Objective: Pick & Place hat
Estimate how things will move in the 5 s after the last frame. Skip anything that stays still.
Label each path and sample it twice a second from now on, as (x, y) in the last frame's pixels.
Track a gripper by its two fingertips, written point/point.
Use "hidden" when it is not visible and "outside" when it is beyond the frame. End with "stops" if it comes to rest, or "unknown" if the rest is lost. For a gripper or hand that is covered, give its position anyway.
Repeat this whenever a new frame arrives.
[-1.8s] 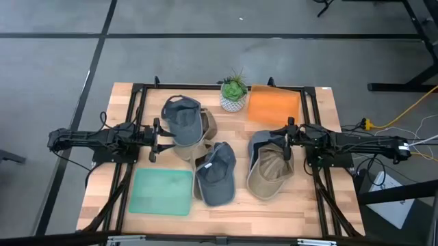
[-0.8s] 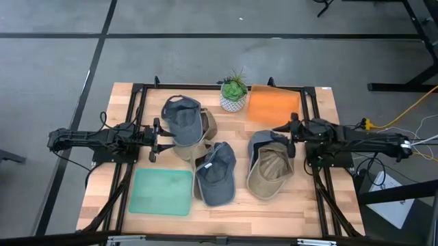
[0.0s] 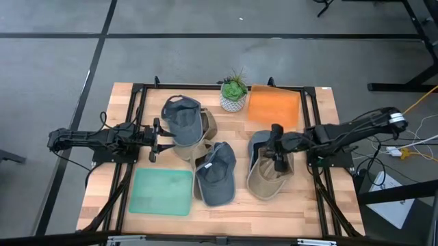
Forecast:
tan baseball cap: (270, 171) (270, 171) (270, 171) (270, 171) (270, 171) (267, 158) (264, 137) (256, 119) (241, 109) (232, 95) (232, 78)
robot's left gripper: (177, 137)/(176, 146) (177, 137)/(176, 146) (177, 137)/(176, 146) (177, 137)/(176, 146) (177, 137)/(176, 146) (177, 137)/(176, 146) (177, 137)/(176, 146) (175, 133)/(173, 141) (176, 125)/(176, 133) (181, 118)/(183, 127) (199, 102)/(204, 111)
robot's right gripper: (261, 157)/(260, 148) (252, 178)/(250, 170) (257, 177)/(258, 169) (274, 156)/(275, 148) (276, 151)/(277, 146) (276, 145)/(276, 145) (269, 127)/(269, 126) (258, 109)/(258, 109) (243, 95)/(243, 94) (235, 68)/(235, 67) (233, 55)/(233, 55)

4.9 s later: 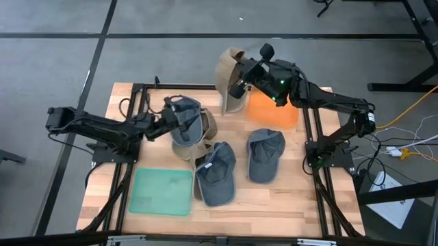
tan baseball cap: (232, 79) (232, 72) (232, 65) (231, 66) (233, 74) (229, 74) (218, 76) (218, 100) (219, 124) (217, 133) (215, 132)
robot's left gripper: (196, 105)/(201, 114) (210, 101)/(216, 109) (218, 100)/(223, 108) (220, 91)/(226, 98) (217, 92)/(217, 92) (206, 91)/(206, 91) (191, 94)/(191, 94) (191, 106)/(191, 106) (192, 121)/(192, 121) (192, 126)/(191, 126) (192, 121)/(192, 122)
robot's right gripper: (232, 58)/(232, 58) (235, 46)/(236, 46) (235, 42)/(235, 42) (233, 44)/(234, 44) (236, 53)/(237, 51) (238, 66)/(243, 59) (244, 90)/(248, 78) (245, 106)/(246, 96) (245, 116)/(245, 107) (240, 135)/(236, 126) (237, 136)/(232, 127)

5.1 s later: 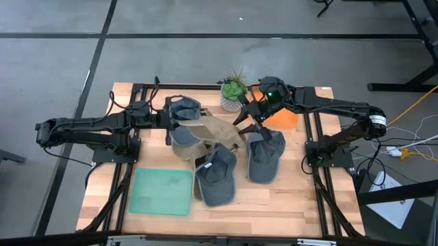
tan baseball cap: (214, 132) (214, 128) (215, 117) (216, 112) (216, 112) (216, 121) (215, 131) (215, 128) (214, 125) (214, 119) (215, 111)
robot's left gripper: (192, 121)/(192, 122) (192, 120)/(192, 120) (189, 113)/(189, 114) (186, 105)/(187, 106) (187, 106)/(187, 106) (191, 121)/(191, 121) (192, 122)/(192, 122) (192, 120)/(192, 120) (192, 120)/(192, 120) (192, 119)/(192, 119) (190, 110)/(191, 114)
robot's right gripper: (236, 134)/(232, 127) (231, 125)/(231, 125) (230, 106)/(230, 106) (234, 90)/(235, 89) (239, 87)/(241, 82) (241, 117)/(239, 102) (247, 131)/(239, 117) (242, 135)/(234, 120) (230, 123)/(227, 110) (225, 108)/(225, 106) (226, 96)/(226, 96)

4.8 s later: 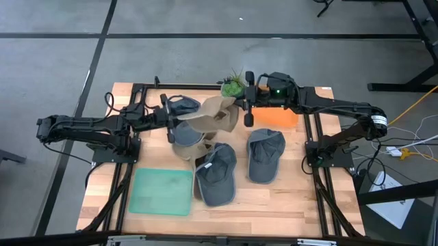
tan baseball cap: (213, 115) (218, 105) (224, 112) (244, 110) (266, 97) (278, 91) (278, 95) (278, 96) (276, 102) (274, 105) (272, 107)
robot's right gripper: (225, 100)/(225, 100) (228, 90)/(228, 90) (230, 98)/(230, 98) (248, 98)/(248, 98) (274, 75)/(274, 75) (280, 74)/(280, 74) (281, 80)/(281, 80) (283, 78)/(283, 78) (276, 90)/(276, 90) (276, 99)/(276, 99) (268, 105)/(269, 105)

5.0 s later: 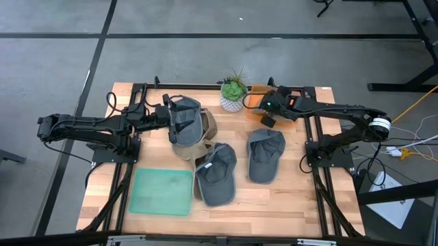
blue-gray baseball cap with white tag: (216, 174) (216, 174) (216, 174) (216, 174) (216, 174) (216, 174) (216, 174) (220, 161) (224, 149) stops
robot's left gripper: (192, 108)/(194, 120) (192, 108)/(194, 121) (192, 108)/(194, 121) (192, 109)/(194, 121) (192, 110)/(195, 122) (192, 111)/(195, 123) (192, 111)/(195, 123) (193, 114)/(195, 127) (196, 120)/(196, 134) (203, 124)/(202, 136) (205, 132)/(204, 135)
robot's right gripper: (268, 105)/(269, 105) (262, 111)/(264, 106) (259, 116)/(262, 107) (245, 141)/(244, 132) (233, 145)/(235, 137) (228, 149)/(230, 141) (229, 144)/(229, 143) (229, 142)/(229, 141) (238, 132)/(238, 132) (237, 127)/(237, 126) (229, 130)/(228, 129)

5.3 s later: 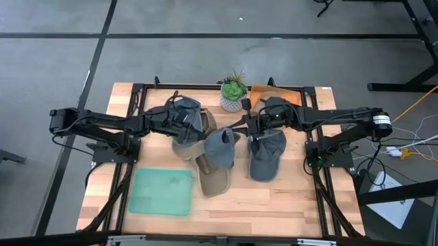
blue-gray baseball cap with white tag: (221, 147) (222, 141) (220, 139) (219, 139) (218, 139) (219, 140) (219, 142) (218, 142) (217, 140) (217, 138) (217, 135)
robot's right gripper: (228, 130)/(227, 128) (227, 123)/(227, 121) (226, 121)/(226, 119) (223, 122)/(223, 120) (225, 124)/(224, 122) (231, 132)/(231, 130) (236, 134)/(235, 132) (238, 129)/(238, 120) (226, 138)/(225, 133) (217, 142)/(217, 140) (213, 149)/(212, 147)

